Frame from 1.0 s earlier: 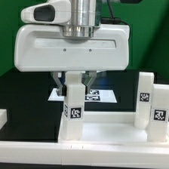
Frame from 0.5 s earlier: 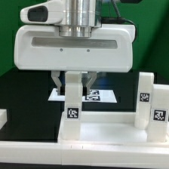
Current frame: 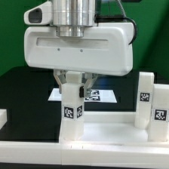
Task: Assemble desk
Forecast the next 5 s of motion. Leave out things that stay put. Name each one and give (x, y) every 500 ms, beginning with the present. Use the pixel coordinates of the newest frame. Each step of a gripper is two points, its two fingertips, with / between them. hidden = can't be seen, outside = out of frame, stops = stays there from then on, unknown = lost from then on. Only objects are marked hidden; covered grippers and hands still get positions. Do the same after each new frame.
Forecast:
white desk leg: (73, 112) (73, 112) (73, 111) (73, 111) (73, 111) (73, 111) (73, 111) (72, 111) (71, 111) (70, 110) (69, 109)
gripper: (68, 94)/(82, 96) (71, 93)/(80, 97) (74, 93)/(79, 97) (67, 92)/(88, 99) (61, 94)/(94, 97) (57, 95)/(93, 96) (63, 95)/(83, 95) (65, 95)/(81, 95) (64, 94)/(79, 96) (63, 93)/(77, 95) (57, 88)/(87, 93)

